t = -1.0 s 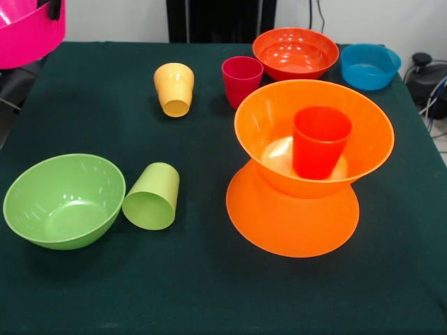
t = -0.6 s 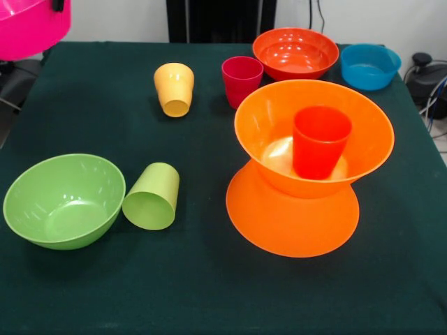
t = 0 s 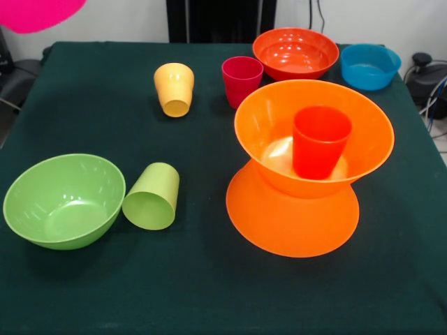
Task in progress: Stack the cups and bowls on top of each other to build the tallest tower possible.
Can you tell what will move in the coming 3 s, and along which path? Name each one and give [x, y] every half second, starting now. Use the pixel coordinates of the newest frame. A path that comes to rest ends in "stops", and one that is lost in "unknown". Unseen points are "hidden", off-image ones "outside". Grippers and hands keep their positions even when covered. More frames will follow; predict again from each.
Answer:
pink bowl: [32, 1] [42, 0] [64, 1] [104, 6] [137, 11] [174, 14] [197, 14]

